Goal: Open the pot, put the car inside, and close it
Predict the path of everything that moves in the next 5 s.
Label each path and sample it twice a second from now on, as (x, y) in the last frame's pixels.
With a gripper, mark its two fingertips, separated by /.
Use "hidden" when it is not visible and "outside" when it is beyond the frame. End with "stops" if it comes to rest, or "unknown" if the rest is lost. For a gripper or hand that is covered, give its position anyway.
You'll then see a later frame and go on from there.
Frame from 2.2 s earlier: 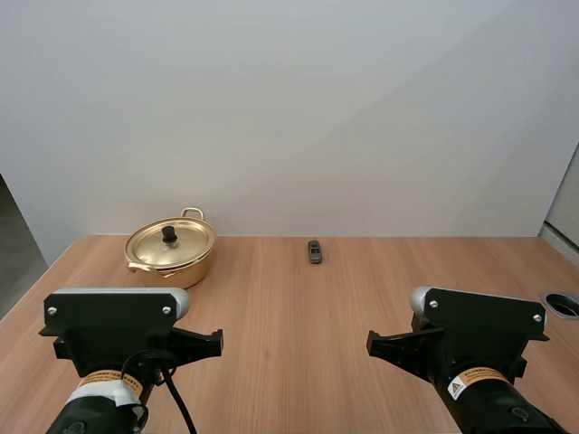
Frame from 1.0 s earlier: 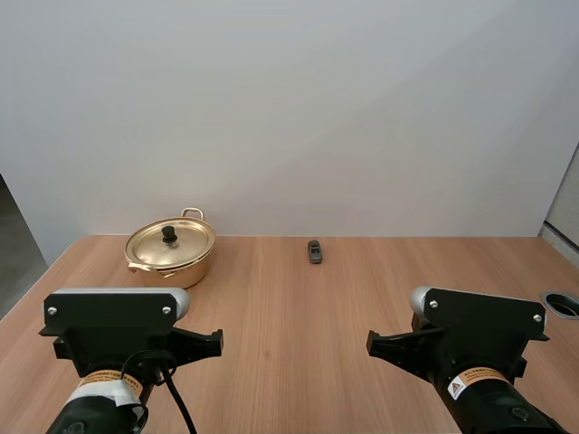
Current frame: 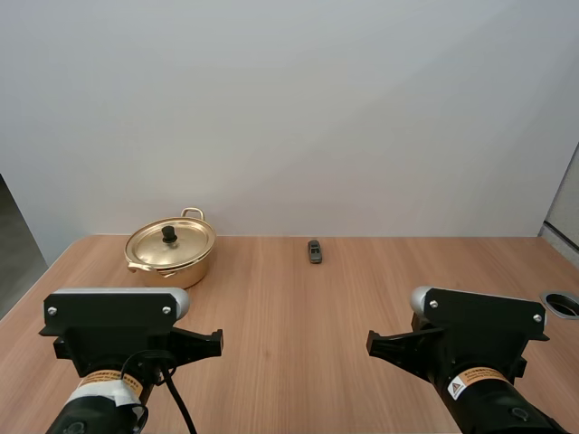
robot's left gripper: (166, 303)/(166, 303) (166, 304)/(166, 304) (155, 264)/(155, 264) (96, 188)/(96, 188) (79, 164)/(79, 164) (101, 157)/(101, 157) (124, 187)/(173, 195) (116, 174)/(166, 183) (134, 196)/(179, 201) (148, 210)/(188, 216) (156, 219)/(193, 225)
robot's right gripper: (423, 322)/(423, 322) (423, 322)/(423, 322) (432, 271)/(432, 271) (426, 178)/(426, 178) (394, 121)/(394, 121) (337, 130)/(337, 130) (307, 205)/(347, 194) (319, 218)/(359, 203) (333, 199)/(375, 192) (334, 212)/(376, 204) (334, 213)/(375, 205)

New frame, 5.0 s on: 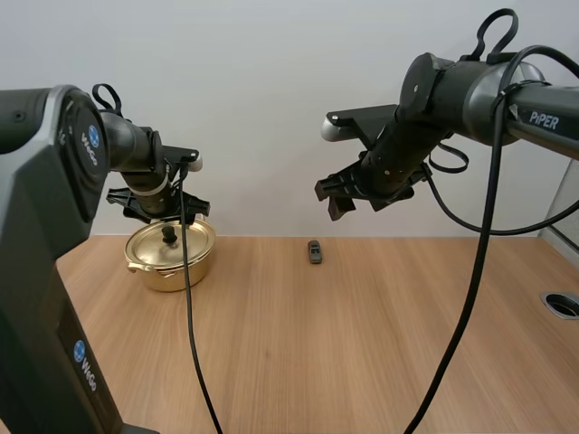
gold pot lid with black knob: (170, 243) (170, 243) (172, 239) (142, 177) (120, 124) (117, 118) (118, 122) (118, 125) (113, 125) (102, 120) (87, 114)
small dark gray toy car: (315, 251) (315, 251) (315, 251) (315, 251) (315, 251) (315, 251) (315, 251) (313, 253) (307, 242) (295, 212) (255, 202)
robot's left gripper: (156, 219)/(193, 225) (159, 225)/(195, 232) (169, 229)/(184, 231) (144, 160)/(161, 163) (108, 89)/(131, 93) (108, 87)/(132, 90) (108, 89)/(132, 93) (109, 95)/(132, 99) (104, 87)/(128, 93) (89, 69)/(116, 76) (69, 69)/(98, 78)
robot's right gripper: (334, 213)/(375, 205) (334, 214)/(375, 206) (335, 206)/(378, 198) (315, 211)/(353, 204) (318, 246)/(349, 234) (301, 230)/(329, 219) (297, 250)/(324, 238) (298, 264)/(325, 252) (304, 271)/(317, 267) (294, 213)/(307, 209) (254, 204)/(267, 198)

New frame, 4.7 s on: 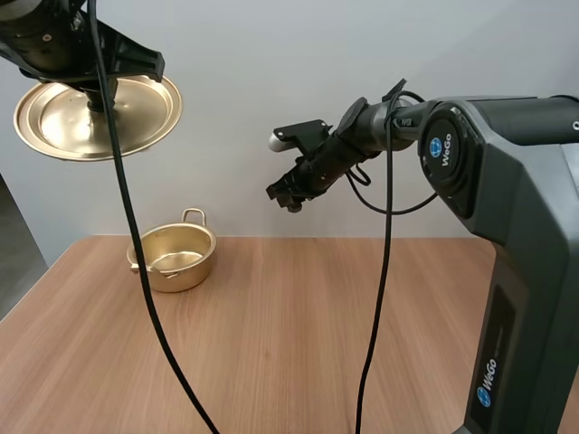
gold pot lid with black knob: (98, 118) (80, 111) (72, 107) (71, 105) (71, 104) (71, 104) (71, 104) (69, 108) (70, 126) (114, 145) (156, 189)
small dark gray toy car: (290, 200) (231, 204) (197, 213) (180, 227) (167, 238) (171, 237) (178, 251) (182, 259) stops
robot's left gripper: (89, 77)/(116, 84) (62, 62)/(92, 71) (49, 56)/(81, 66) (49, 55)/(81, 65) (49, 55)/(81, 65) (49, 55)/(81, 65) (49, 55)/(81, 65) (43, 55)/(75, 66) (50, 80)/(78, 90) (106, 116)/(127, 121) (152, 171)/(168, 172)
robot's right gripper: (278, 203)/(291, 198) (231, 208)/(243, 200) (179, 207)/(191, 198) (162, 237)/(174, 228) (158, 245)/(169, 237) (164, 241)/(175, 233) (162, 246)/(185, 229) (160, 239)/(185, 220) (222, 178)/(250, 162) (346, 175)/(347, 175) (430, 105)/(430, 105)

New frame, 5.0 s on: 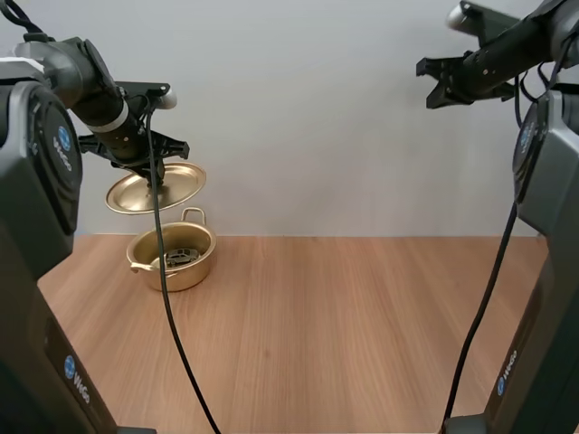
gold pot lid with black knob: (156, 189) (166, 211) (166, 227) (168, 237) (169, 239) (179, 241) stops
robot's left gripper: (152, 171)/(168, 172) (160, 196)/(175, 197) (160, 213)/(175, 214) (163, 226)/(177, 227) (166, 231)/(180, 232) (174, 223)/(206, 226) (164, 225)/(199, 231) (177, 222)/(182, 223) (177, 223)/(182, 223) (163, 225)/(198, 228) (165, 235)/(200, 238)
robot's right gripper: (430, 105)/(430, 105) (425, 68)/(425, 68) stops

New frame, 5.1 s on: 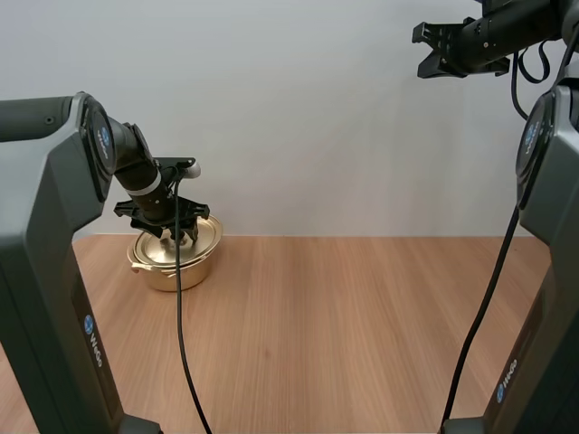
gold pot lid with black knob: (179, 241) (178, 240) (174, 236) (166, 237) (169, 242) stops
robot's left gripper: (166, 235)/(199, 238) (175, 233)/(189, 234) (172, 231)/(186, 231) (164, 229)/(178, 230) (166, 238)/(179, 239) (161, 239)/(183, 239) (153, 221)/(188, 228) (154, 198)/(160, 200) (135, 143)/(135, 143) (117, 92)/(117, 93) (141, 86)/(141, 86)
robot's right gripper: (426, 70)/(426, 70) (426, 70)/(426, 70) (426, 70)/(426, 70) (426, 70)/(426, 70) (426, 70)/(426, 70) (426, 70)/(426, 70) (426, 70)/(426, 70) (432, 77)/(432, 77) (427, 67)/(427, 67) (428, 69)/(428, 69) (421, 125)/(421, 125)

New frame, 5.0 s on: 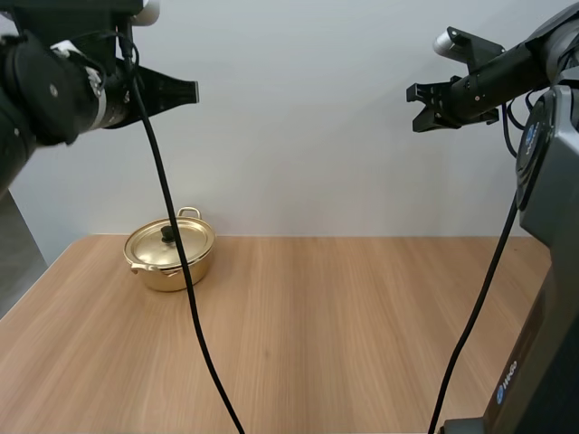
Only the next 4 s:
robot's left gripper: (141, 86)/(141, 86) (130, 102)/(130, 102) (156, 243)/(156, 243) (170, 310)/(171, 310) stops
robot's right gripper: (421, 125)/(421, 125) (404, 134)/(404, 134) (386, 179)/(386, 179) (365, 203)/(365, 203) (385, 232)/(385, 232) (387, 262)/(387, 262) (407, 304)/(407, 304) (409, 323)/(409, 323) (415, 322)/(415, 322)

